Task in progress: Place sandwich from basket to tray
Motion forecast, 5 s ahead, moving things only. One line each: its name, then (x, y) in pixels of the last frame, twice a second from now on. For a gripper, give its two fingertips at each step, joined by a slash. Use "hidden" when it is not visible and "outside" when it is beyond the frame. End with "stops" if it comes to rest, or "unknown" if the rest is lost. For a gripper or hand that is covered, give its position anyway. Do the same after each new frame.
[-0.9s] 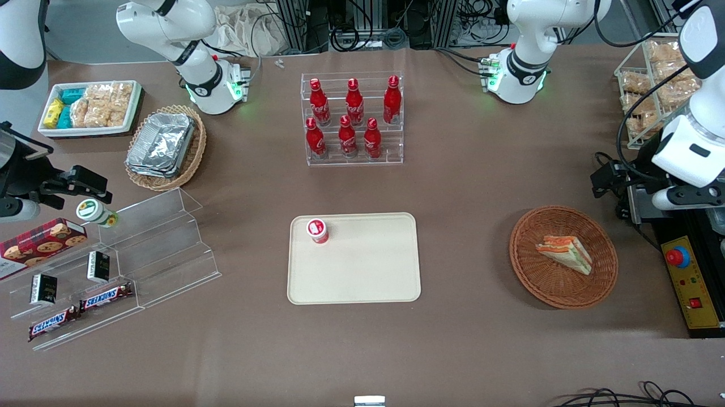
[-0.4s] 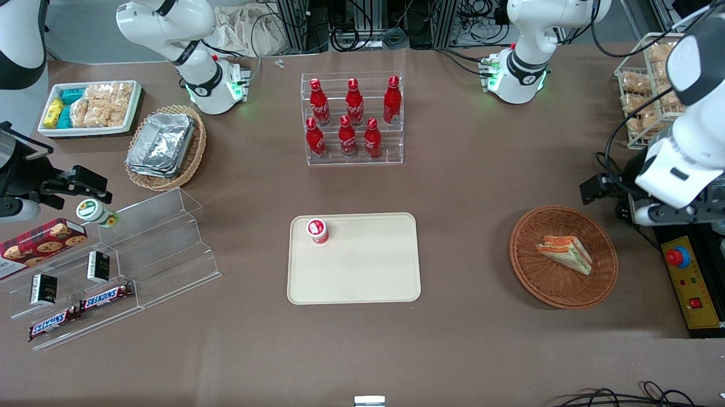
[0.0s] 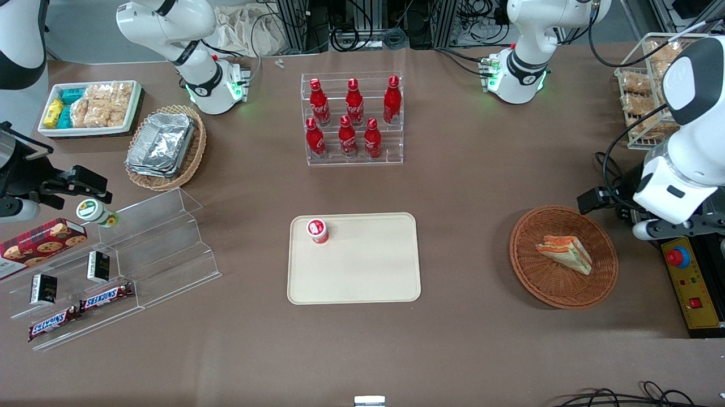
wrapped triangular sandwich: (566, 252) (566, 252) (566, 252) (566, 252) (566, 252) (573, 247) (582, 238) (578, 231) (501, 231) (447, 254) (402, 257)
gripper: (580, 213)/(623, 208) (587, 230)/(618, 209) (603, 236)/(626, 211) (585, 254)/(601, 226) (570, 261)/(584, 234) (560, 258)/(568, 242) (574, 251)/(577, 245) (576, 229)/(582, 224) (498, 221)/(504, 220) (443, 234)/(449, 234) (400, 241)/(405, 242)

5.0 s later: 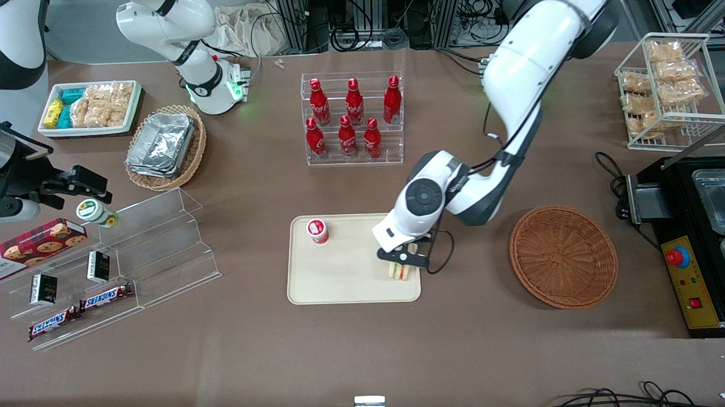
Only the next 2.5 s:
gripper: (399, 241)/(404, 241) (394, 246)/(405, 246) (395, 249)/(429, 249) (486, 228)/(529, 224) (588, 196)/(635, 198) (634, 161)/(688, 162)

